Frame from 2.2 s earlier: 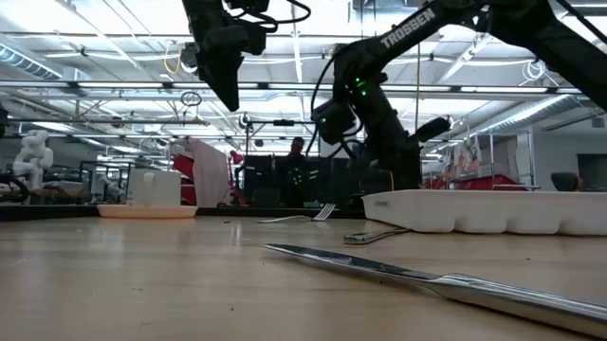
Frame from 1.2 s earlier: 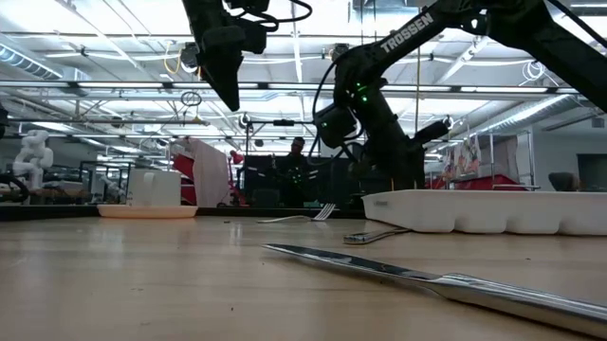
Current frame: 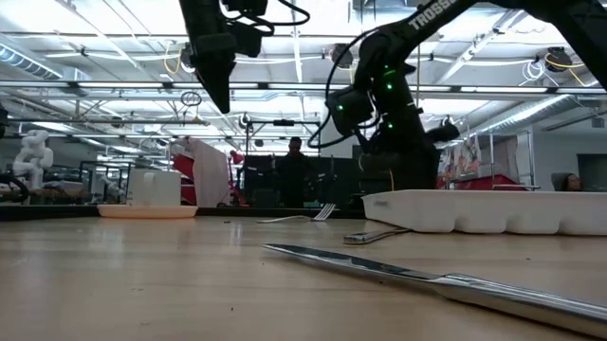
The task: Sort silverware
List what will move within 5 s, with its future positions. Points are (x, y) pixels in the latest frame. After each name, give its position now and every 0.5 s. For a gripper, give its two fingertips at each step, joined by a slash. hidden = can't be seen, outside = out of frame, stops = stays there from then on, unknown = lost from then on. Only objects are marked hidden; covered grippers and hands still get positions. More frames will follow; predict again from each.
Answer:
silver table knife: hidden hidden hidden hidden hidden (436, 169) (463, 160) hidden hidden hidden hidden
robot's left gripper: (225, 113)/(226, 112) (227, 112)/(228, 111) (231, 111)/(232, 110) (231, 111)/(232, 110) (234, 110)/(236, 109) (235, 110)/(236, 109) (244, 107)/(245, 106) (245, 107)/(246, 106) (245, 107)/(246, 106) (245, 107)/(246, 106) (244, 140)/(247, 139)
robot's right gripper: (428, 197)/(432, 194) (429, 215)/(429, 215) (424, 188)/(434, 184) (429, 209)/(441, 204) (438, 210)/(439, 209) (430, 169)/(430, 169) (460, 160)/(460, 160) (447, 186)/(447, 186) (442, 198)/(443, 198) (416, 200)/(433, 195) (377, 77)/(392, 81)

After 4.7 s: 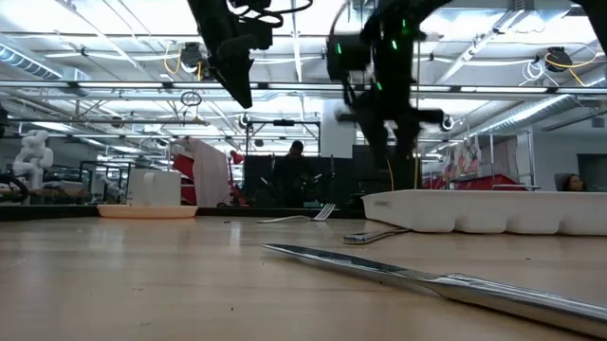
silver fork: (298, 216) (298, 216) (298, 216) (298, 216) (298, 216) (297, 216) (297, 217) (297, 217) (297, 217) (297, 213) (320, 183)
robot's left gripper: (247, 107)/(249, 106) (251, 163)/(255, 161) (284, 184)/(289, 182) (287, 202)/(299, 200) (285, 217)/(297, 218) (287, 218)/(287, 218) (318, 155)/(318, 155) (299, 173)/(305, 171) (292, 216)/(303, 216) (287, 233)/(288, 233) (307, 185)/(307, 185)
robot's right gripper: (384, 173)/(400, 171) (399, 16)/(413, 26) outside outside outside outside outside (466, 25)/(477, 31) (465, 34)/(475, 40) (465, 34)/(475, 40) (475, 26)/(487, 33)

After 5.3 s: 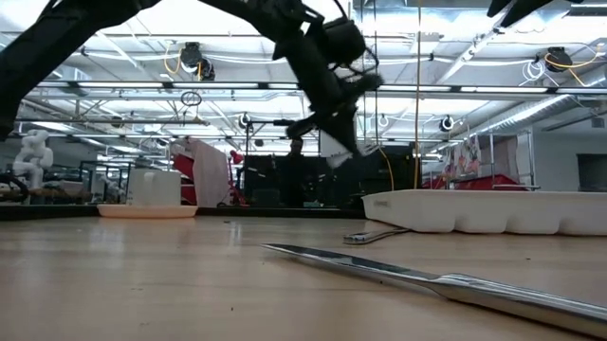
silver fork: (353, 154) (410, 102) (451, 127) hidden hidden hidden (461, 185) hidden hidden hidden hidden
robot's left gripper: (351, 153)/(352, 153) (412, 101)/(412, 101) (447, 125)/(447, 125) (446, 181)/(446, 181) (443, 195)/(444, 195) (440, 200)/(449, 187) (444, 196)/(453, 179) (459, 150)/(467, 131) outside outside outside
robot's right gripper: (489, 18)/(502, 27) (490, 17)/(502, 26) (489, 18)/(501, 27) (489, 18)/(501, 27) (487, 17)/(499, 26) (486, 16)/(497, 25) (485, 16)/(497, 25) (486, 16)/(497, 25) (544, 34)/(536, 53) outside outside

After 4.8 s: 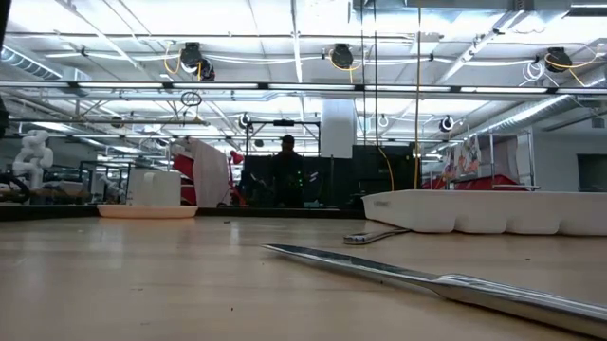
silver table knife: hidden hidden hidden hidden (567, 163) (498, 159) (433, 153) (422, 164) (405, 181) (402, 192) (411, 191)
robot's right gripper: outside outside outside outside outside (481, 172)/(481, 172) (434, 148)/(434, 148) (408, 154)/(408, 154) (407, 185)/(407, 185) (409, 199)/(409, 199) (414, 202)/(406, 202)

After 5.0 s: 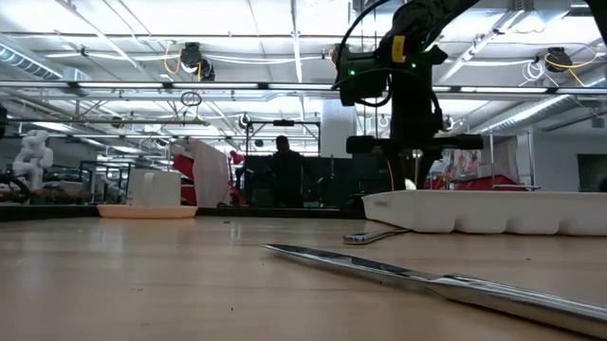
robot's right gripper: (414, 202)/(406, 202) (406, 185)/(389, 183) (399, 101)/(397, 104) (569, 23)/(568, 38) outside outside outside outside outside outside outside

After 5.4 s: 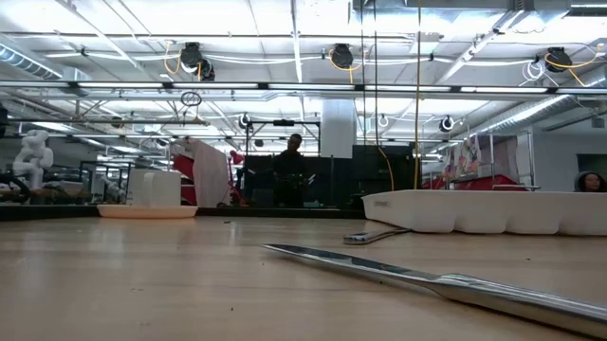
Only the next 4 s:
silver fork: hidden hidden hidden hidden hidden hidden hidden (577, 207) (496, 189)
robot's left gripper: outside outside outside (279, 1)/outside (278, 3)/outside (278, 3)/outside (277, 3)/outside (276, 4)/outside (268, 11)/(273, 2)
robot's right gripper: outside outside outside outside outside outside outside outside (458, 196)/(458, 196)

